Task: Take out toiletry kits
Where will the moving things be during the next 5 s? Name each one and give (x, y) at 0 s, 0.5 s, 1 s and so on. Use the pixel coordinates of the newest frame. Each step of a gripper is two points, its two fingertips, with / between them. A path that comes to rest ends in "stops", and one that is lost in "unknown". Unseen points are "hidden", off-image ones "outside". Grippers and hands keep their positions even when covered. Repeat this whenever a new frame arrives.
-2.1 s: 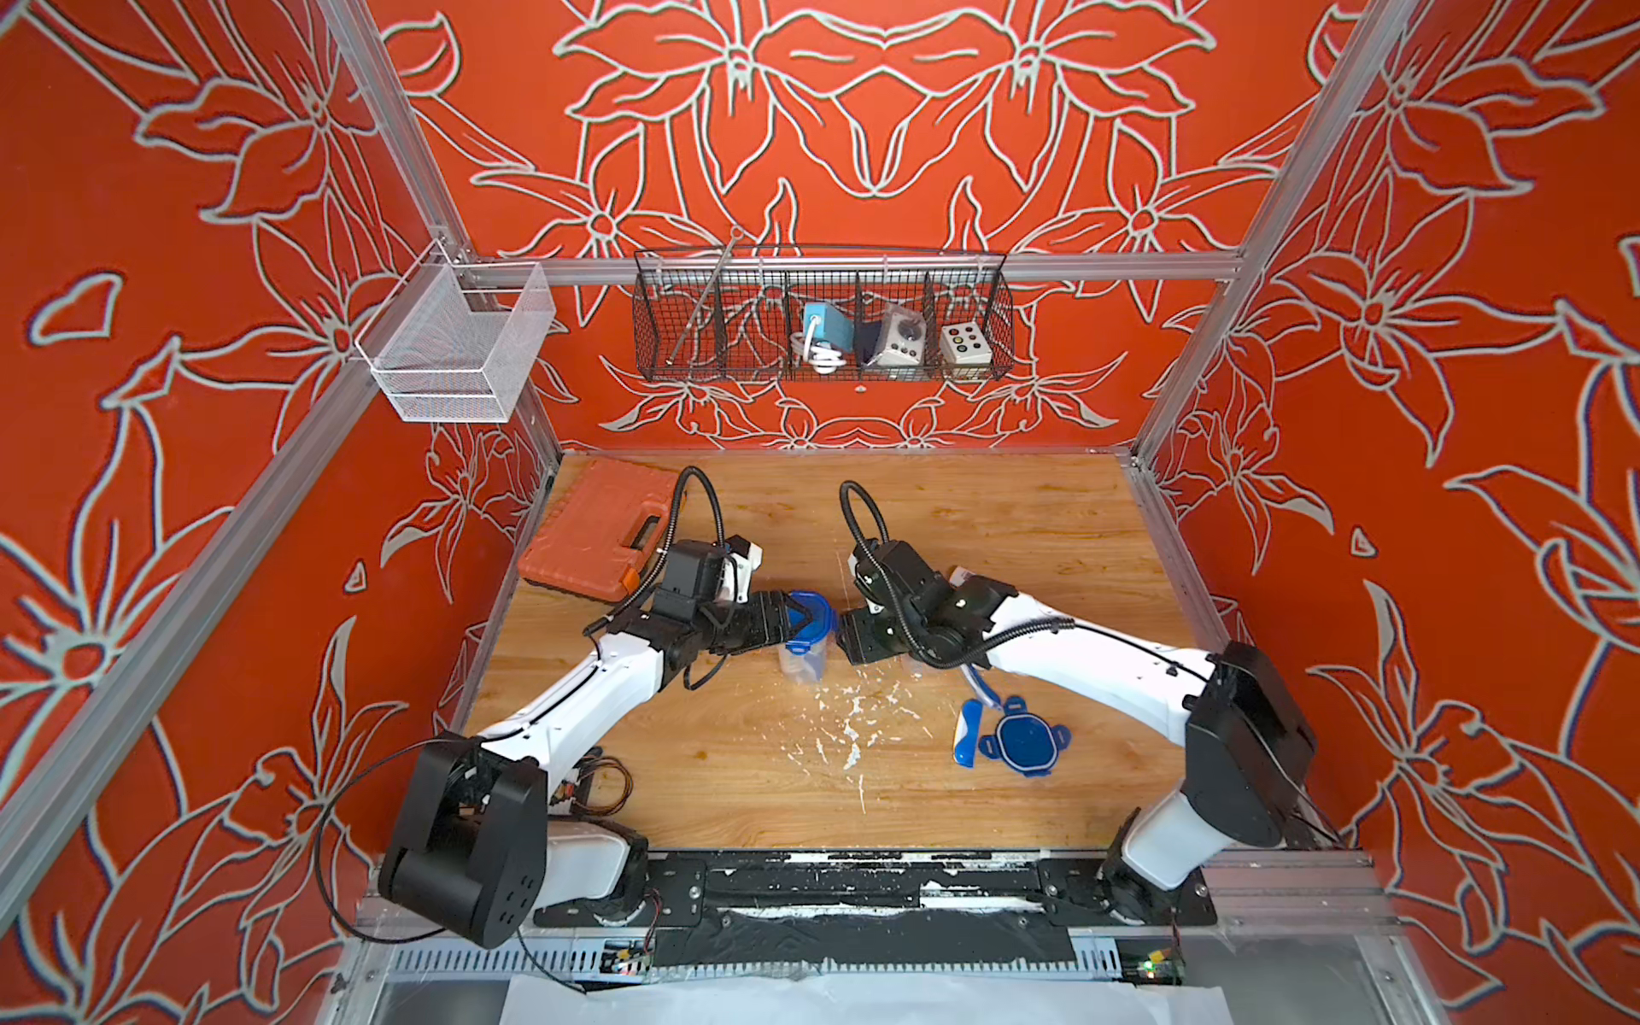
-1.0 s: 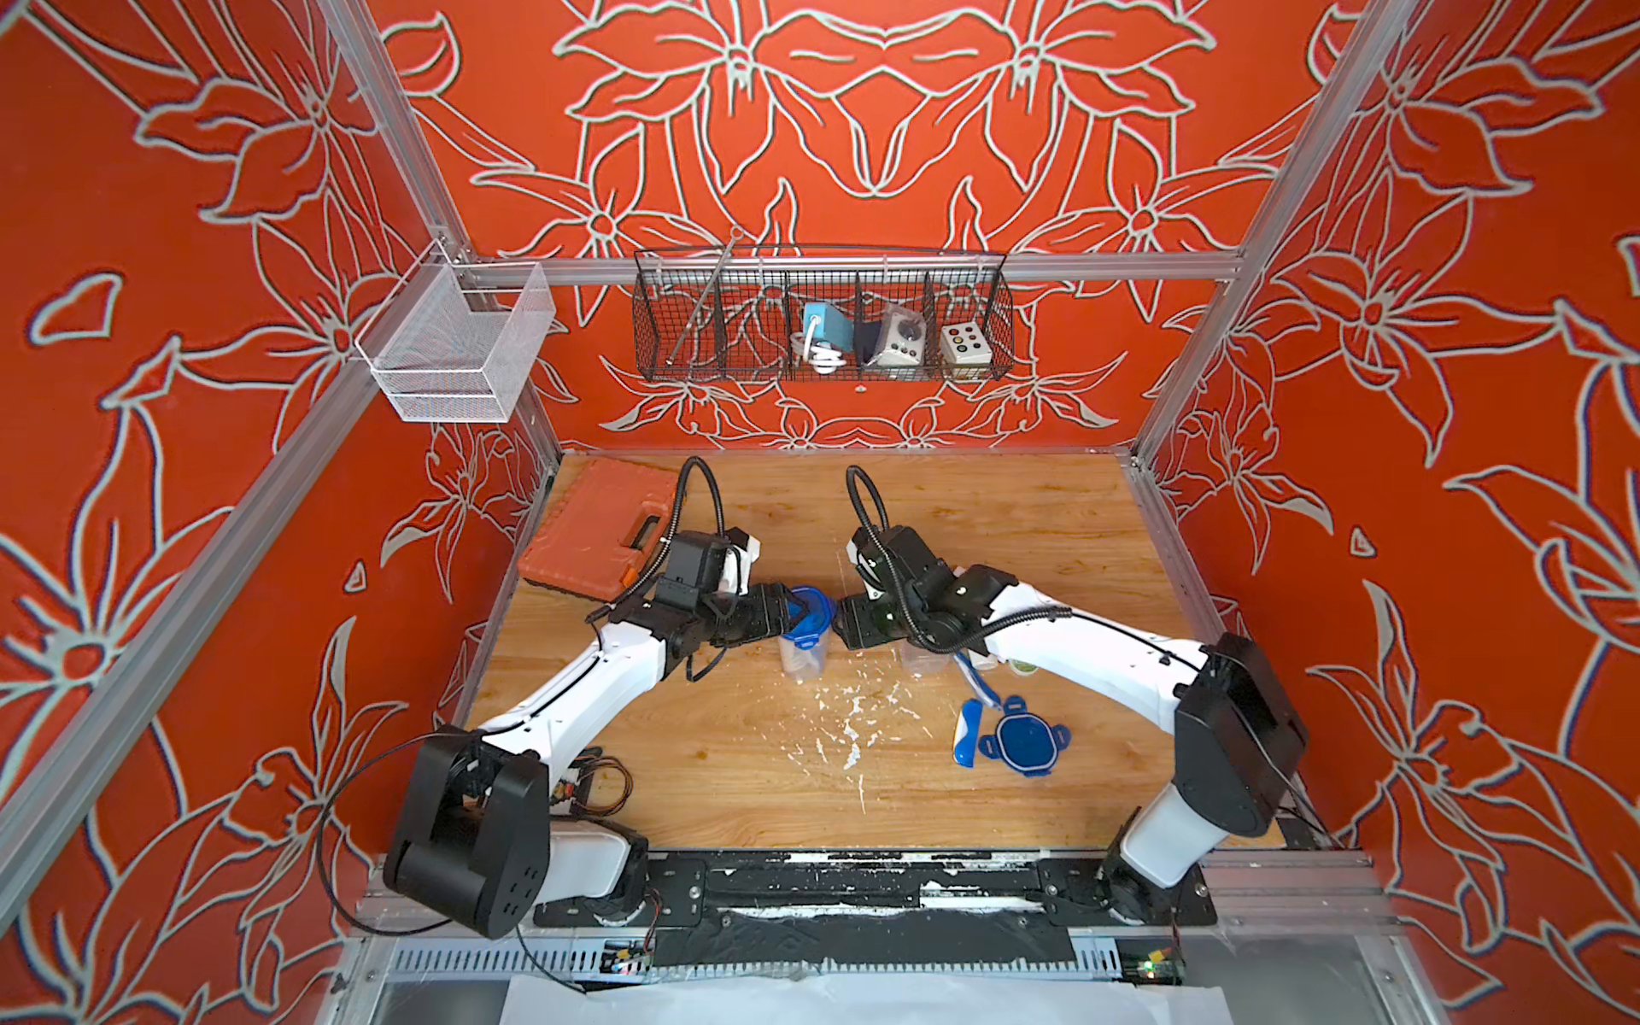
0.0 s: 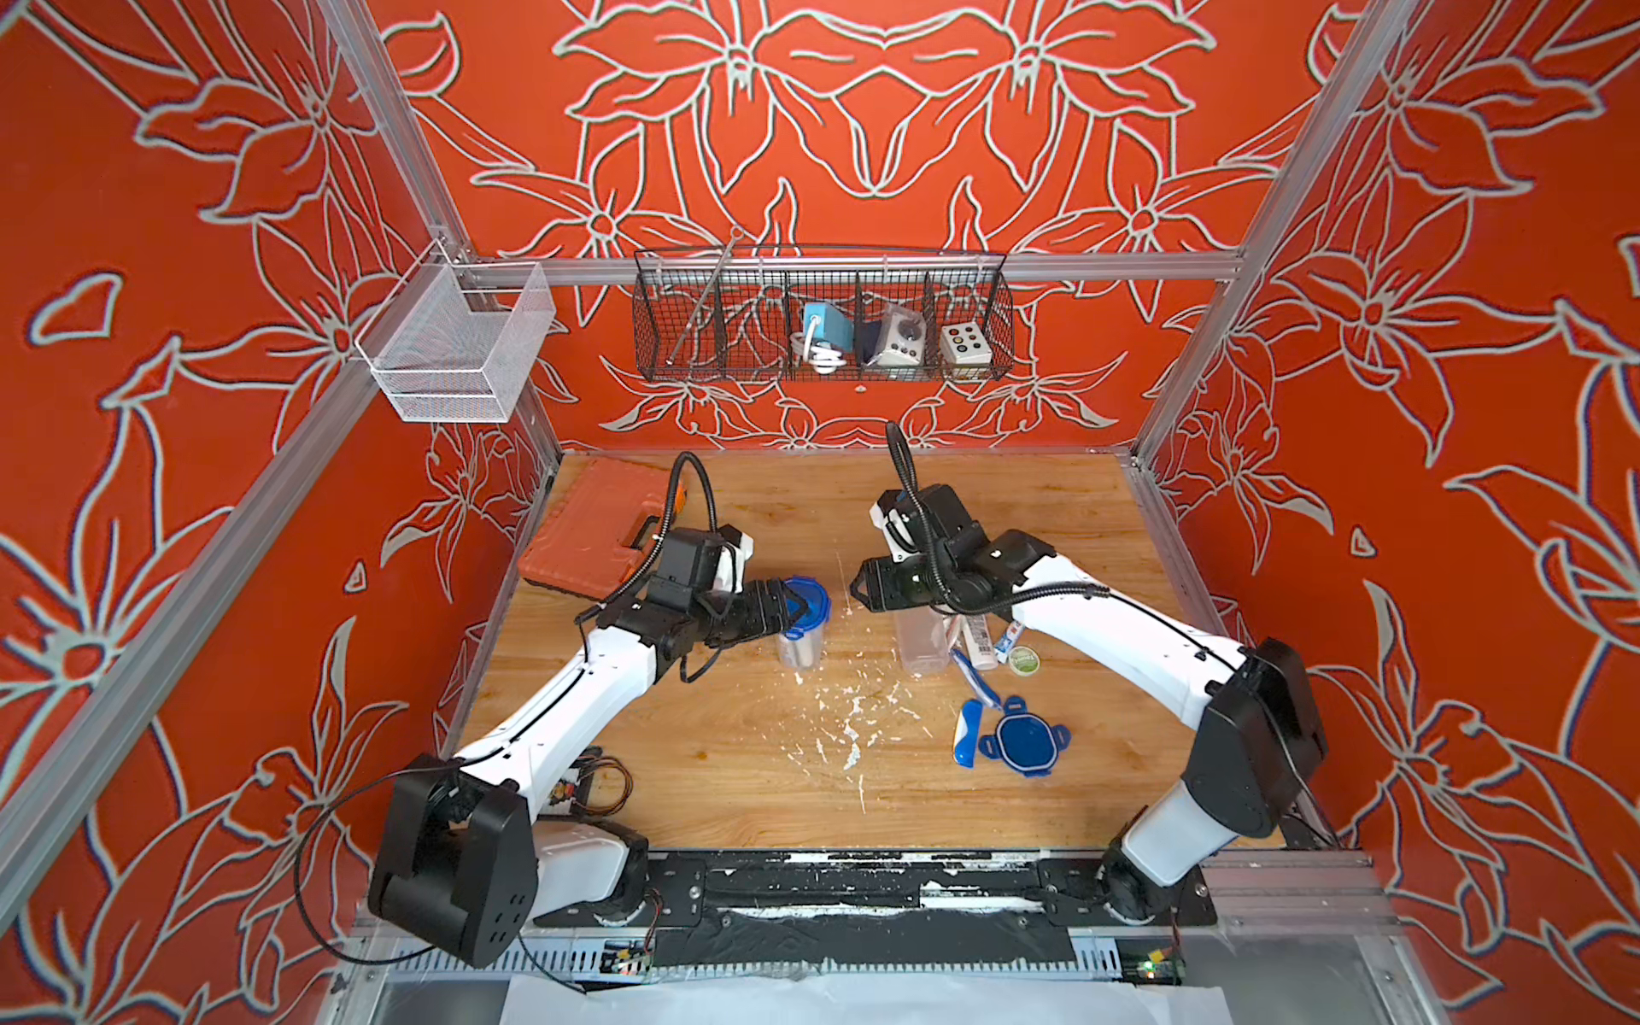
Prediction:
right gripper: (856, 602)/(853, 579) (846, 626)/(846, 610) (831, 609)/(831, 596) (823, 607)/(823, 597) (825, 607)/(825, 597) (828, 612)/(828, 602) (848, 609)/(848, 600) (848, 652)/(840, 633) (845, 662)/(833, 631) (854, 621)/(846, 591) (865, 628)/(854, 601)

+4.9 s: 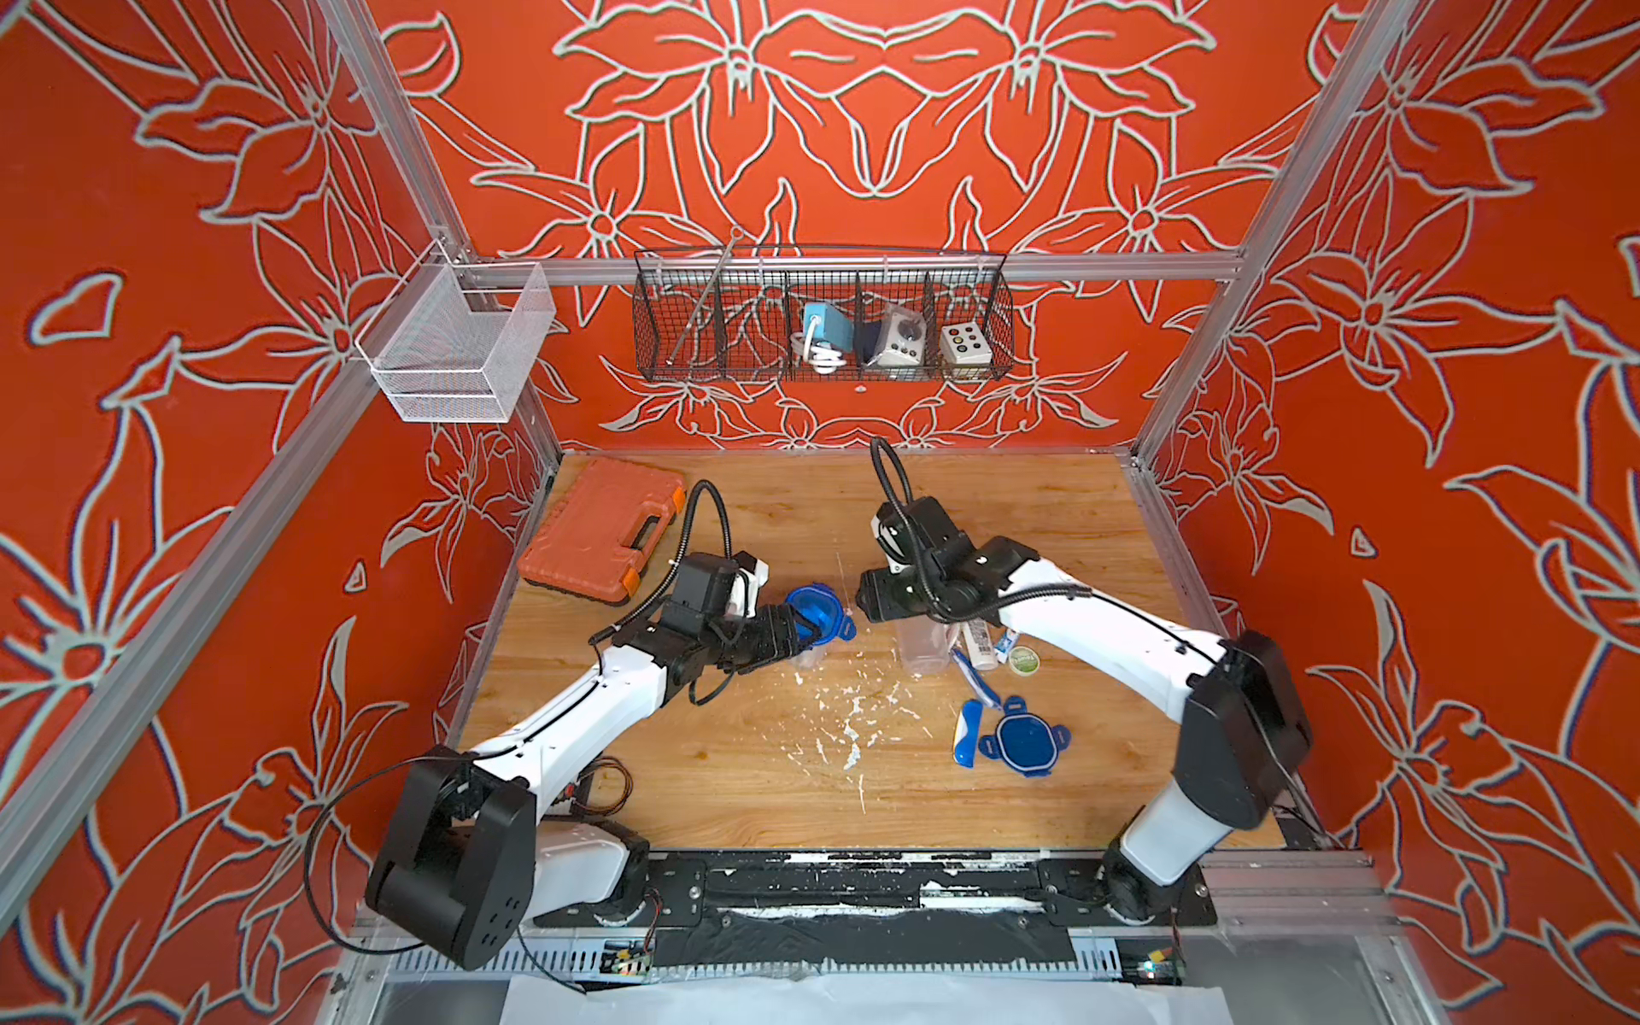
blue clip-on lid: (817, 615) (807, 601) (803, 598) (794, 594) stops
left gripper: (807, 646)/(805, 612) (802, 629)/(797, 596) (800, 612)/(797, 581) (798, 618)/(793, 588) (791, 610)/(786, 581) (784, 602)/(779, 574) stops
right gripper: (866, 615)/(856, 587) (860, 663)/(845, 636) (841, 633)/(829, 601) (829, 598)/(819, 570) (820, 605)/(816, 586) (812, 612)/(812, 602) (805, 607)/(805, 597) (802, 607)/(802, 597) (807, 605)/(807, 594) (801, 591)/(801, 581) (795, 577)/(795, 567)

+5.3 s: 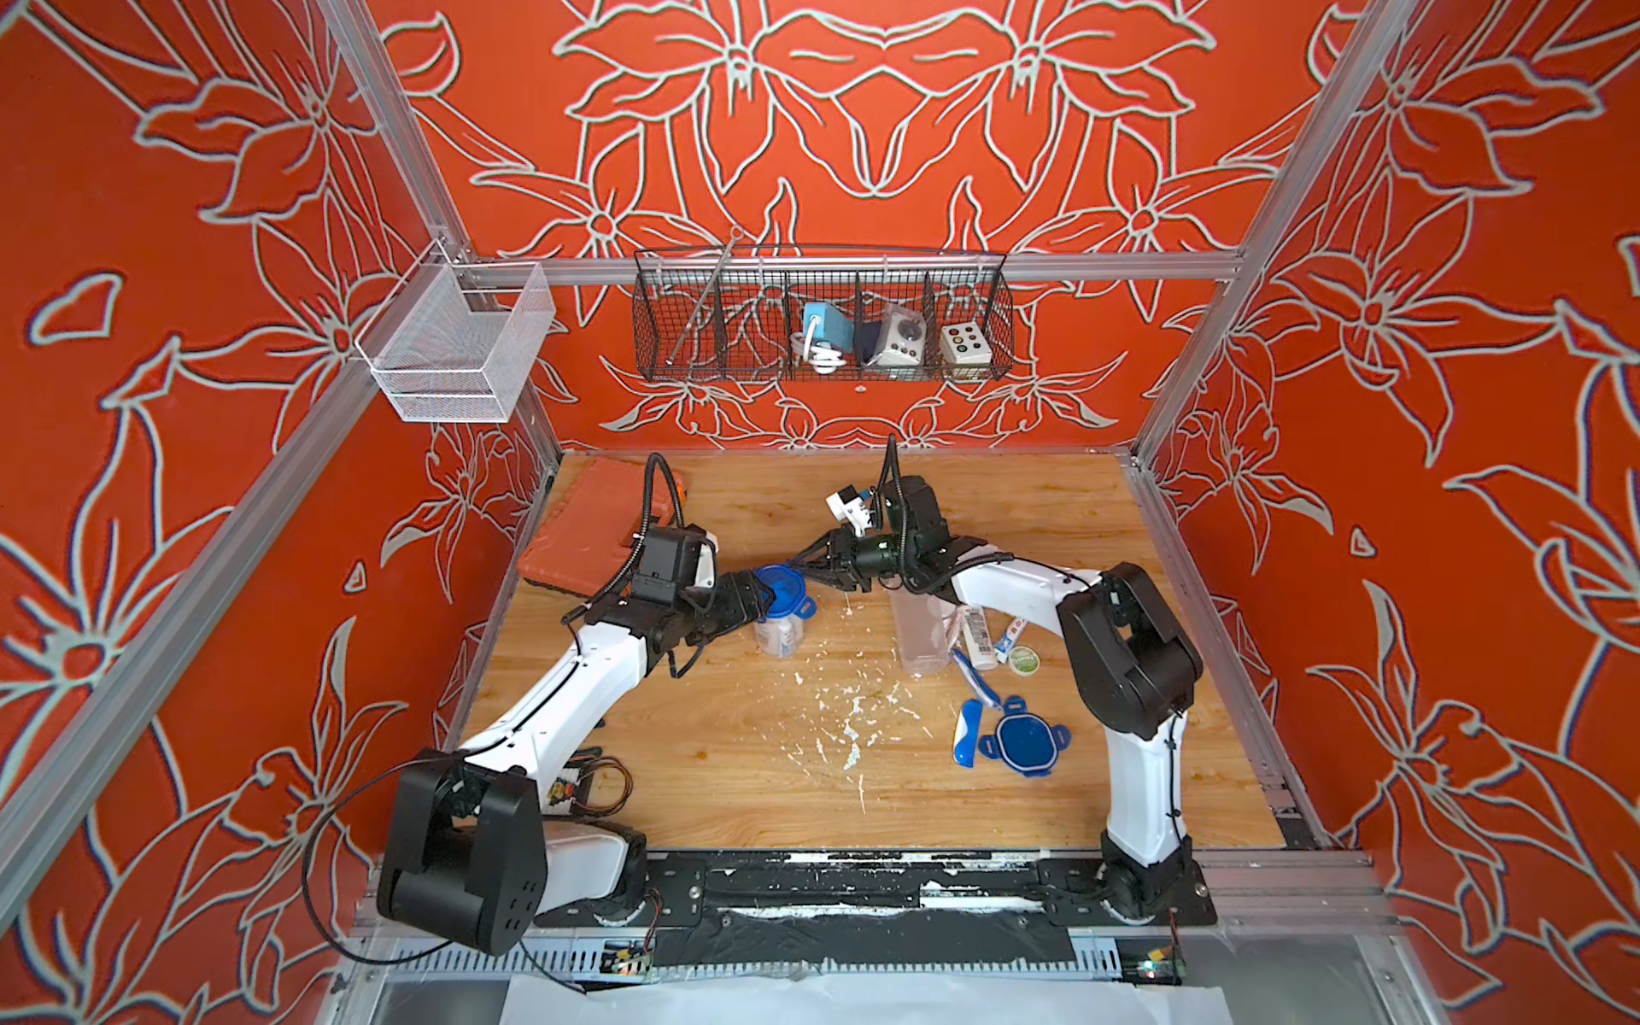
blue clip-on lid: (782, 592) (776, 589) (773, 596) (771, 601) (770, 597) (772, 620) (776, 646) hidden hidden (861, 761) (861, 761)
left gripper: (774, 607)/(766, 579) (748, 602)/(735, 569) (745, 600)/(730, 567) (743, 596)/(725, 562) (742, 588)/(723, 556) stops
right gripper: (792, 569)/(792, 559) (792, 564)/(792, 556) (787, 566)/(787, 558) (783, 567)/(783, 560) (779, 563)/(779, 555) (775, 587)/(775, 579) (820, 669)/(814, 654) (890, 769)/(874, 744) (853, 810)/(835, 790) (844, 781)/(823, 755) (822, 723)/(798, 692)

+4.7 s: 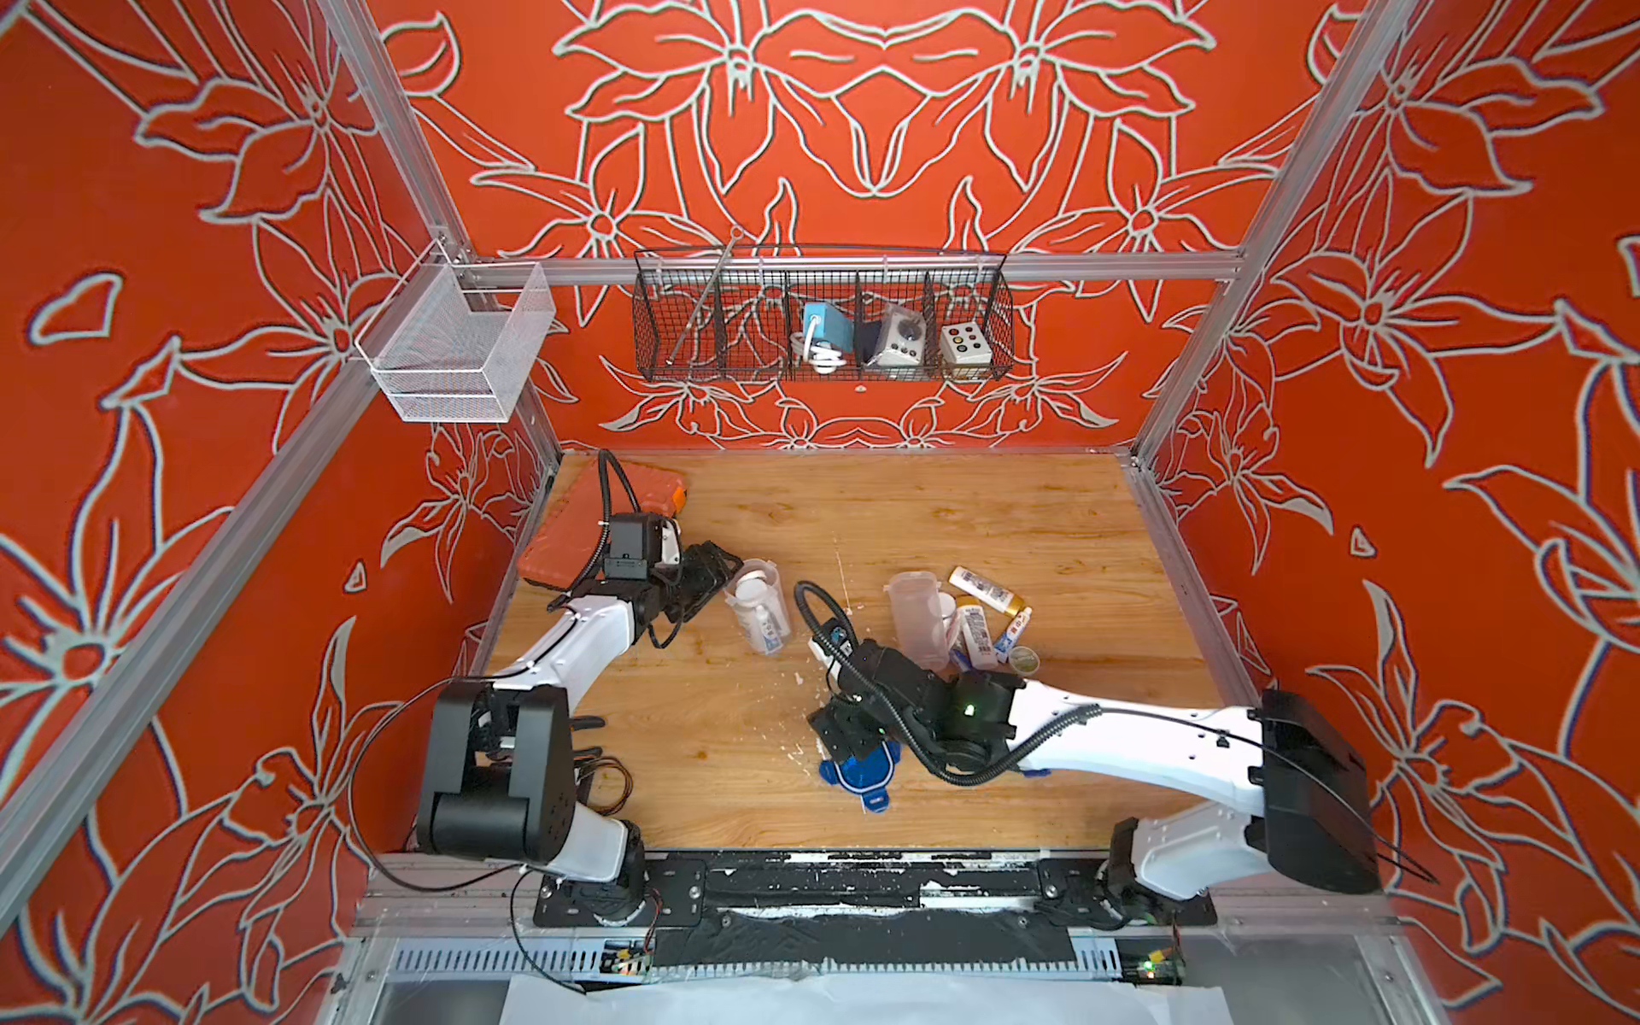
clear plastic container: (758, 605) (766, 628) (769, 634) (773, 639) (776, 643) (779, 645) (782, 638) (786, 627) (794, 624) (811, 624) (827, 630)
small round green jar: (751, 592) (751, 611) (749, 616) (742, 617) (736, 611) (735, 610) (730, 601) (701, 557) stops
white labelled toiletry bottle: hidden (771, 635) (771, 635) (771, 640) (774, 643) (776, 645) (768, 639) (739, 629) stops
left gripper: (741, 569)/(720, 546) (744, 586)/(720, 563) (746, 594)/(720, 571) (743, 603)/(720, 578) (719, 603)/(698, 575) (709, 623)/(690, 591) (721, 638)/(705, 603) (725, 640)/(709, 604) (722, 618)/(705, 584) (714, 601)/(697, 566) (709, 620)/(693, 584)
right gripper: (835, 753)/(812, 723) (812, 703)/(789, 671) (795, 696)/(774, 666) (798, 700)/(776, 671) (806, 704)/(783, 678) (809, 707)/(786, 675) (803, 696)/(778, 662) (798, 690)/(774, 654) (824, 698)/(797, 667) (847, 706)/(820, 674) (835, 695)/(818, 656)

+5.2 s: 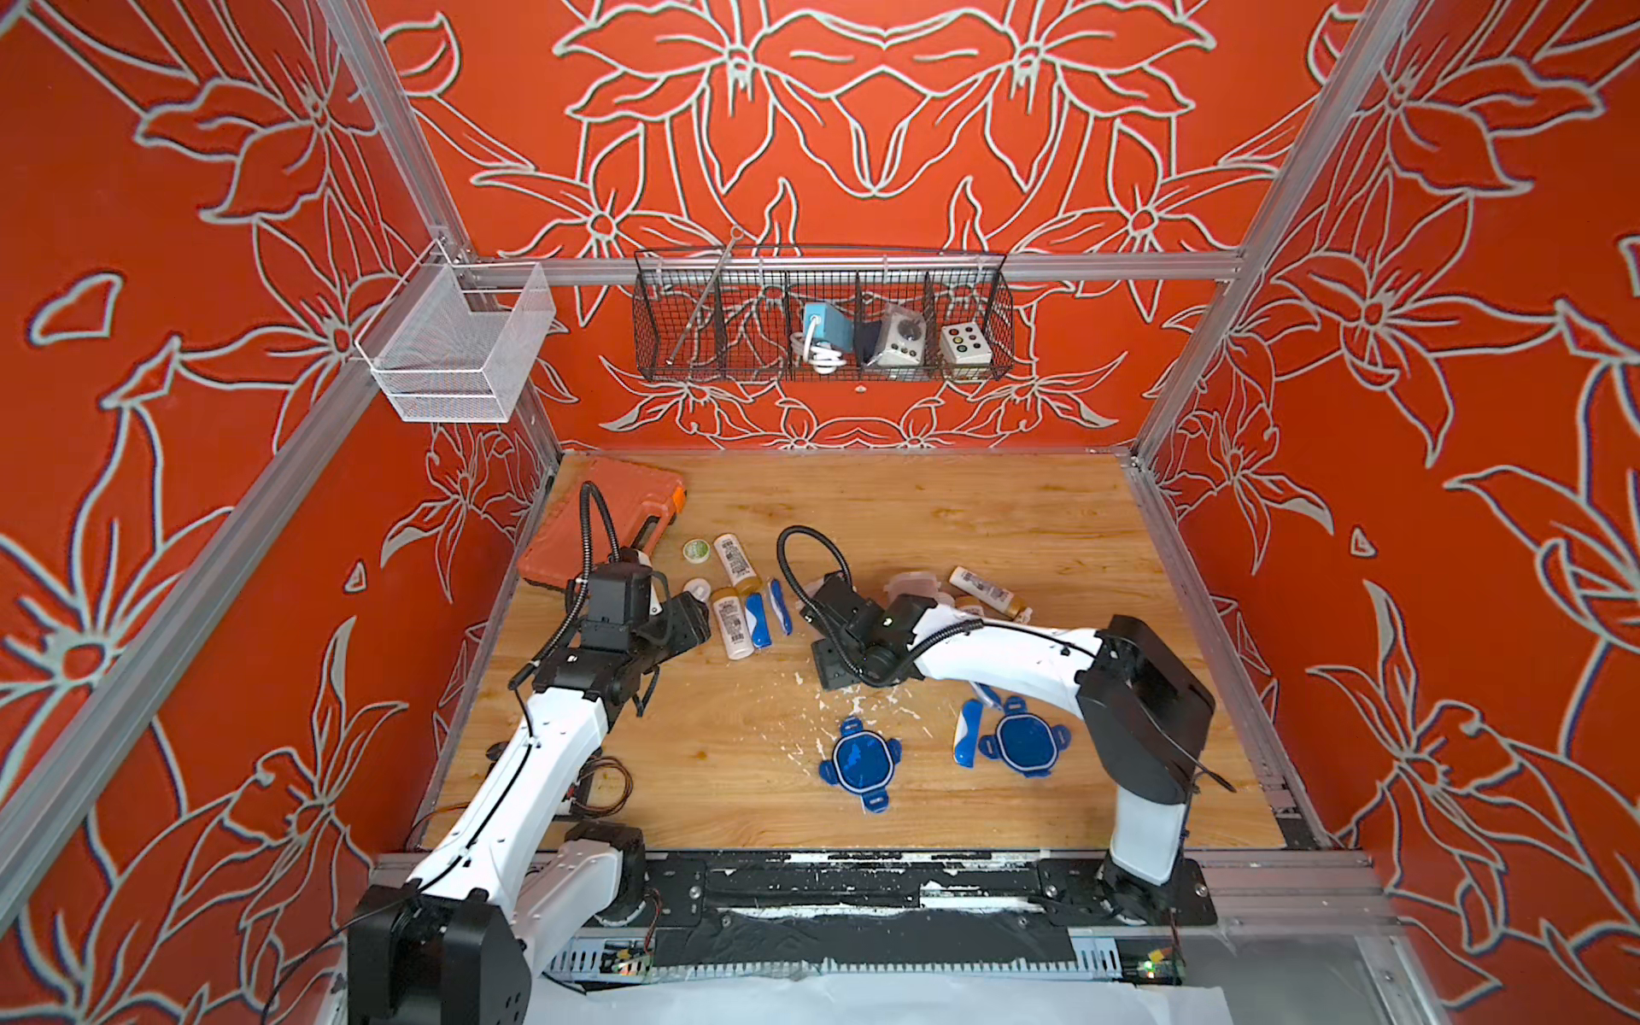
clear plastic container: (830, 633) (807, 630) stops
right gripper: (825, 687)/(812, 646) (794, 684)/(784, 641) (779, 694)/(769, 651) (799, 682)/(789, 641) (787, 682)/(776, 641) (776, 687)/(766, 643) (782, 684)/(771, 641) (769, 673)/(764, 629) (767, 671)/(764, 627) (781, 671)/(775, 626) (868, 646)/(864, 598)

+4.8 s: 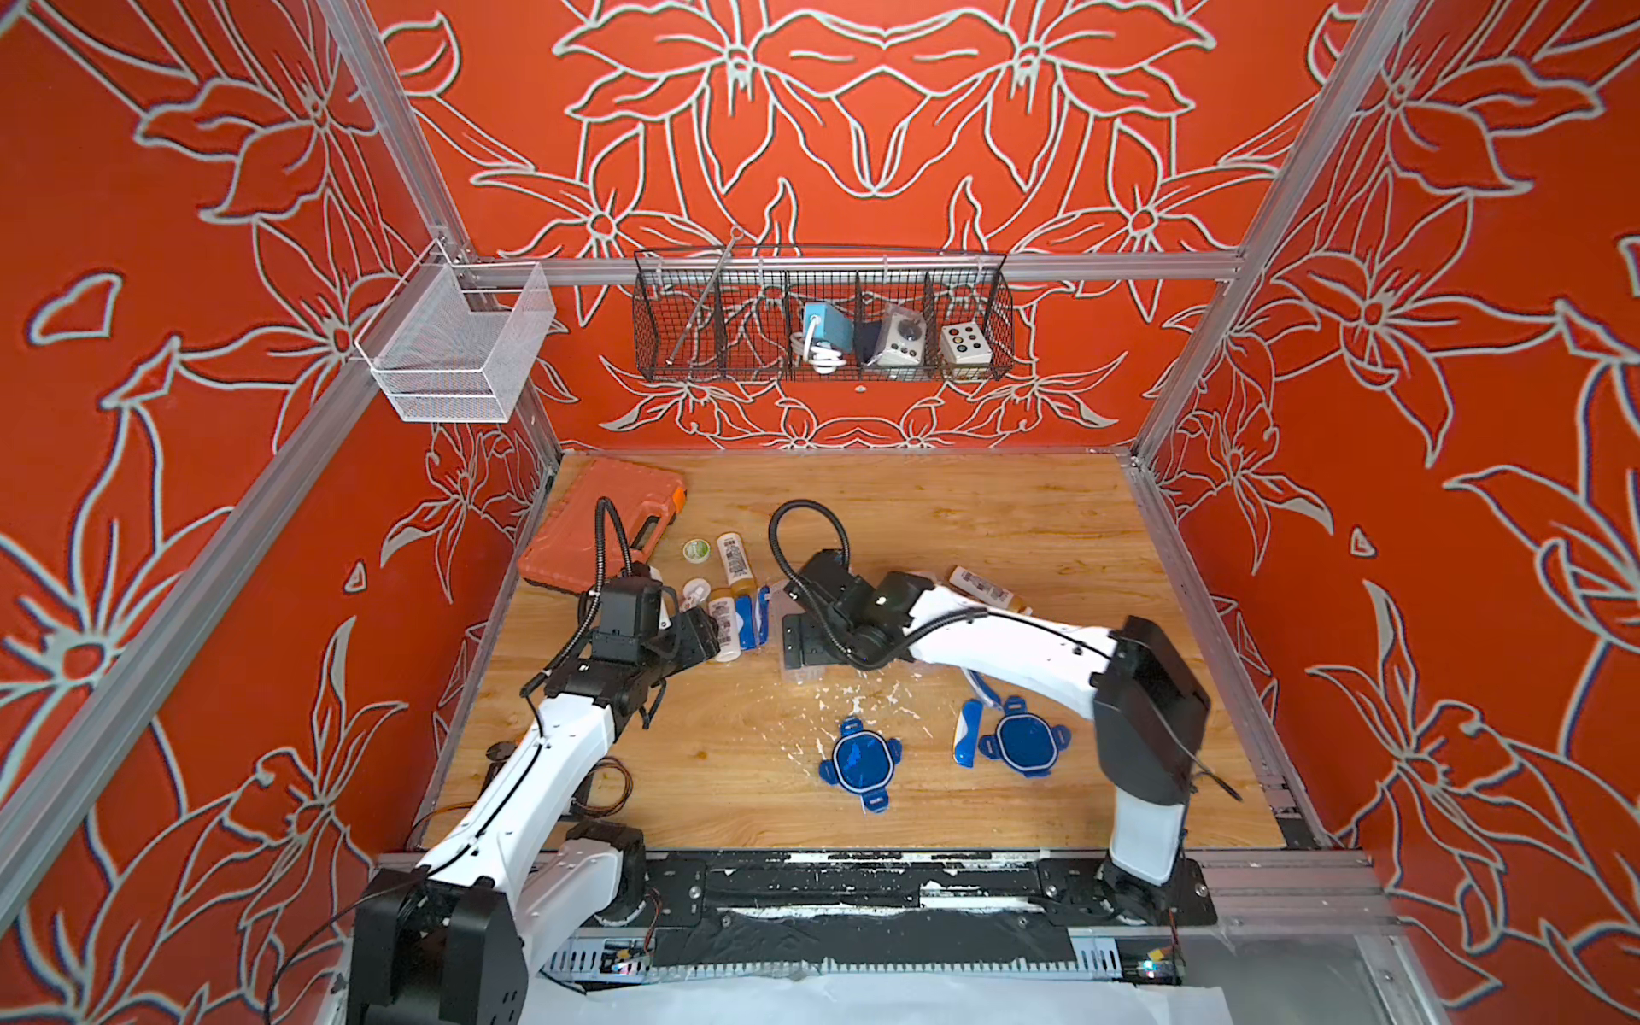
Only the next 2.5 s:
left gripper: (717, 651)/(702, 612) (705, 553)/(689, 510) (681, 618)/(662, 580) (686, 627)/(667, 591) (707, 650)/(695, 610) (714, 656)/(704, 615)
right gripper: (787, 666)/(782, 620) (989, 615)/(987, 564) (1072, 632)/(1076, 589) (1047, 632)/(1049, 596) stops

